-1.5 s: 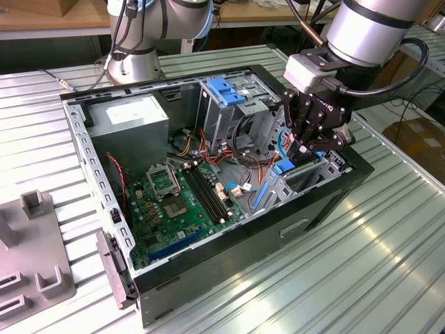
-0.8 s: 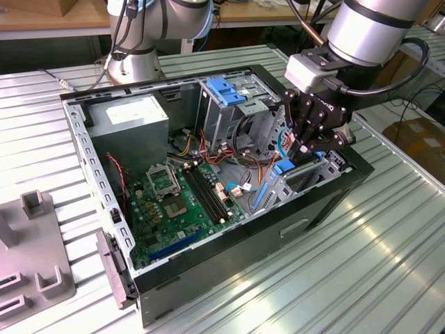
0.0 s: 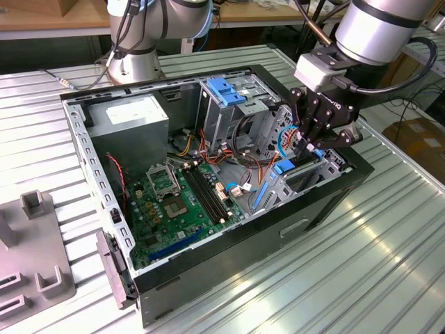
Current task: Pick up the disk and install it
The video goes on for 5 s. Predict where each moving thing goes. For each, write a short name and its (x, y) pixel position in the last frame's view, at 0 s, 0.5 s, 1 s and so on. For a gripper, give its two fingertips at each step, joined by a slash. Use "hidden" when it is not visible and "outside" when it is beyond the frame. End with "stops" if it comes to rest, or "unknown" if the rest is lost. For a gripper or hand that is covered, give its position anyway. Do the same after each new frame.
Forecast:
black SATA power connector with coloured wires: (298, 154) (302, 152) (306, 149) (311, 147) (315, 145) (317, 143) (319, 141) (320, 140) (322, 138) stops
gripper: (302, 151)/(302, 151) (304, 151)/(304, 151) (307, 150)/(307, 150) (314, 147)/(314, 147) (319, 145)/(319, 145) (324, 142)/(324, 142) (326, 138)/(326, 138) stops

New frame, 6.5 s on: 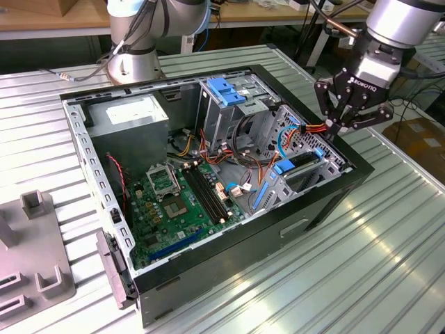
gripper: (330, 134)/(331, 134) (331, 134)/(331, 134) (331, 133)/(331, 133) (331, 133)/(331, 133) (330, 131)/(330, 131) (329, 126)/(329, 126) (327, 124)/(331, 124) stops

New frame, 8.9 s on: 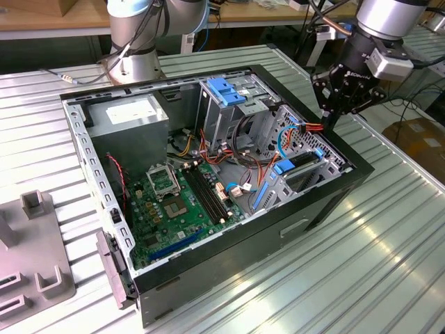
black SATA power connector with coloured wires: (327, 129) (325, 130) (324, 131) (324, 131) (324, 131) (322, 131) (321, 132) (320, 132) (318, 133) stops
gripper: (324, 123)/(327, 124) (322, 124)/(326, 124) (322, 124)/(326, 125) (322, 124)/(326, 125) (322, 124)/(326, 125) (321, 125)/(324, 126) (320, 125)/(323, 126) (318, 126)/(322, 127) stops

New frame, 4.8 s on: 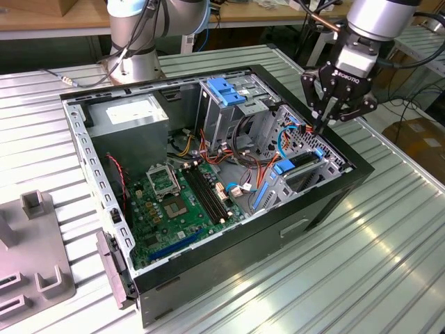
black SATA power connector with coloured wires: (316, 133) (315, 133) (314, 134) (314, 134) (313, 134) (313, 134) (313, 135) (312, 135) (312, 136) (311, 138) (310, 141)
gripper: (316, 127)/(320, 128) (316, 127)/(319, 129) (316, 127)/(319, 129) (315, 128)/(318, 130) (315, 128)/(318, 130) (315, 128)/(318, 130) (315, 128)/(318, 130) (314, 128)/(317, 131) (313, 130)/(316, 132) stops

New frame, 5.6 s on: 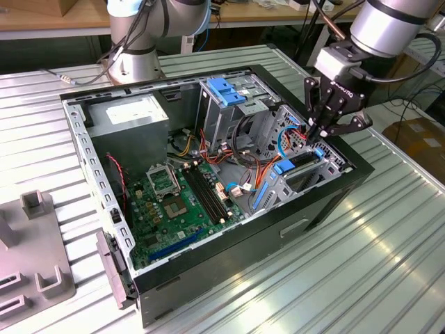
black SATA power connector with coloured wires: (309, 143) (309, 145) (308, 147) (307, 150) (306, 152) stops
gripper: (312, 136)/(314, 139) (312, 139)/(315, 142) (311, 141)/(314, 144) (309, 143)/(312, 146) (309, 145)/(311, 148) (308, 146)/(311, 149) (308, 147)/(311, 150) (307, 148)/(310, 151) (306, 149)/(309, 152) (306, 146)/(312, 151) (309, 142)/(314, 147)

